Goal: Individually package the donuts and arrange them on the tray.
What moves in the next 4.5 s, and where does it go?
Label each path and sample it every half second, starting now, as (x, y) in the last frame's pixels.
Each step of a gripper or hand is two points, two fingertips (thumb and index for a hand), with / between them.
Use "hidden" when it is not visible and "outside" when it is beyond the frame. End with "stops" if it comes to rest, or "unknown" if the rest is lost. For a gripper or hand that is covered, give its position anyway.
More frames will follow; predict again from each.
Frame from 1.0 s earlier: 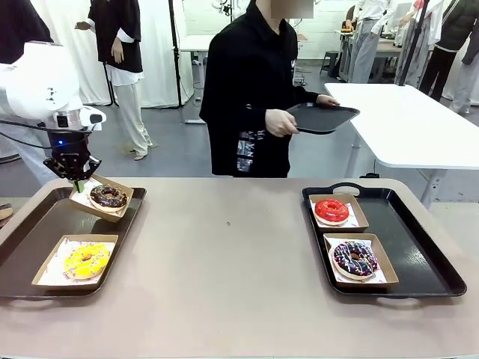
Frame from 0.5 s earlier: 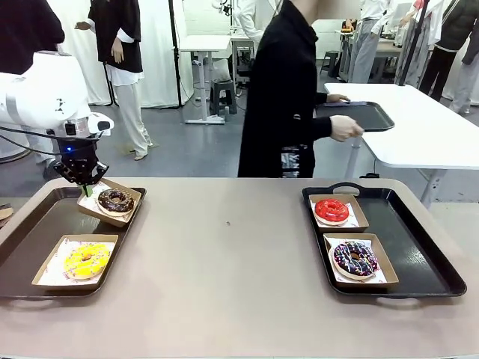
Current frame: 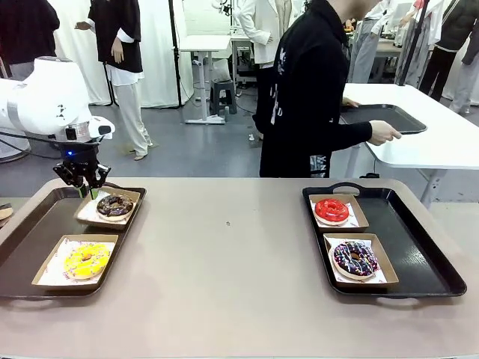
empty black tray: (380, 119) (394, 123) (406, 128) (408, 135) (409, 136) stops
hand on the left: (358, 105)/(352, 108) (372, 109)/(367, 111) (384, 113)/(379, 115) (387, 118)/(381, 120) stops
hand on the right: (400, 135)/(396, 139) (412, 139)/(408, 143) (421, 143)/(419, 148) (424, 150)/(429, 155) (424, 151)/(429, 156) stops
robot's left gripper: (94, 197)/(85, 196) (96, 187)/(71, 184) (93, 191)/(59, 188) (87, 202)/(52, 201) (41, 171)/(19, 194) (14, 160)/(11, 189) (8, 167)/(6, 197) stops

